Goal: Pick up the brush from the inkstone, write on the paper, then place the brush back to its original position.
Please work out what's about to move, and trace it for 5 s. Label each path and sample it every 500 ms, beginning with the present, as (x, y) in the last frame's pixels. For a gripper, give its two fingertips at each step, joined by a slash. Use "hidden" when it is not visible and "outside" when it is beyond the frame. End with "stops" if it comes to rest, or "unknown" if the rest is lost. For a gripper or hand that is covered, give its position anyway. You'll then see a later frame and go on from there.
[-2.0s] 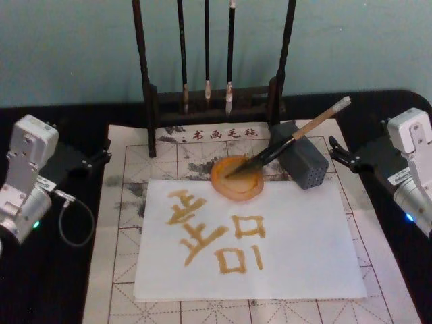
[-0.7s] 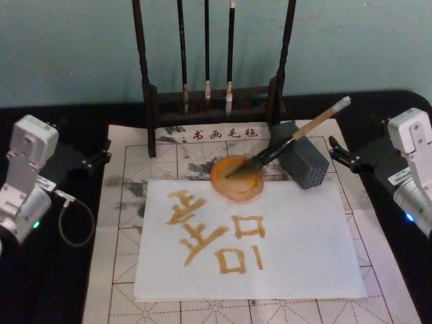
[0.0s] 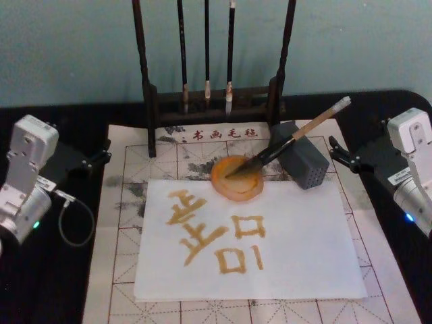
robot's right gripper: (332, 137)/(372, 116) (332, 137)/(372, 116) (333, 137)/(372, 118) (329, 132)/(364, 125) (329, 120)/(356, 130) (314, 113)/(336, 130) (304, 107)/(325, 126) (303, 104)/(323, 125) (303, 104)/(323, 125) (304, 105)/(321, 123) (309, 110)/(317, 118)

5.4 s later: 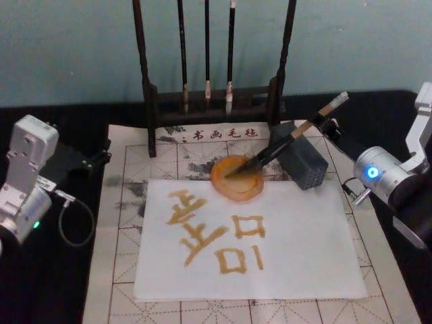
large calligraphy brush with wooden handle: (287, 138) (287, 138) (288, 129) (292, 128) (302, 139) (311, 149) (315, 175) (311, 192) (307, 197) (304, 200) (300, 202)
robot's right gripper: (312, 113)/(316, 117) (312, 112)/(316, 115) (309, 97)/(314, 100) (313, 92)/(318, 94) (323, 91)/(328, 91) (326, 118)/(331, 114) (329, 154)/(334, 148) (323, 172)/(327, 165) (314, 180)/(318, 172) (311, 184)/(315, 176) (308, 185)/(312, 177)

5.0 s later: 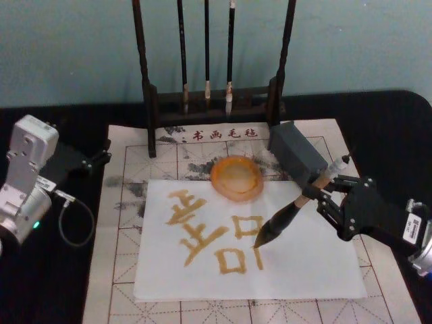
large calligraphy brush with wooden handle: (300, 202) (300, 201) (300, 203) (303, 204) (310, 206) (319, 205) (324, 213) (328, 223) (333, 212) (335, 160) (324, 113)
robot's right gripper: (308, 185)/(312, 177) (307, 183)/(312, 176) (306, 186)/(310, 178) (309, 187)/(313, 179) (319, 189)/(323, 181) (327, 188)/(332, 180) (331, 197)/(335, 189) (336, 208)/(340, 200) (341, 207)/(345, 197) (351, 142)/(356, 136) (346, 79)/(351, 79)

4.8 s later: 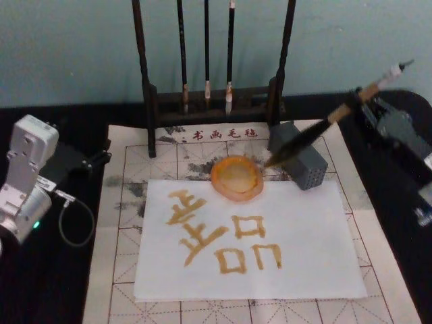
large calligraphy brush with wooden handle: (333, 117) (309, 107) (290, 127) (285, 133) (282, 137) (281, 139) stops
robot's right gripper: (352, 94)/(357, 91) (331, 78)/(336, 80) (314, 99)/(317, 103) (309, 108)/(312, 113) (306, 112)/(309, 116) (305, 114)/(308, 119) (304, 113)/(309, 119) (300, 107)/(312, 124) (298, 103)/(315, 127) (311, 110)/(328, 134) (319, 131)/(343, 140)

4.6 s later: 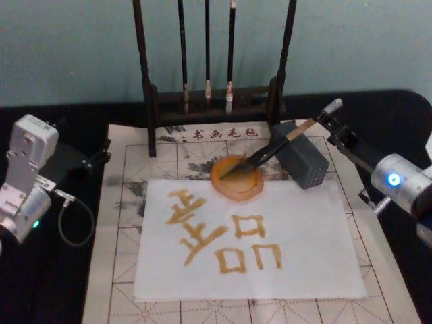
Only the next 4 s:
robot's right gripper: (317, 113)/(334, 136) (312, 141)/(339, 143) (291, 182)/(323, 159) (289, 187)/(322, 162) stops

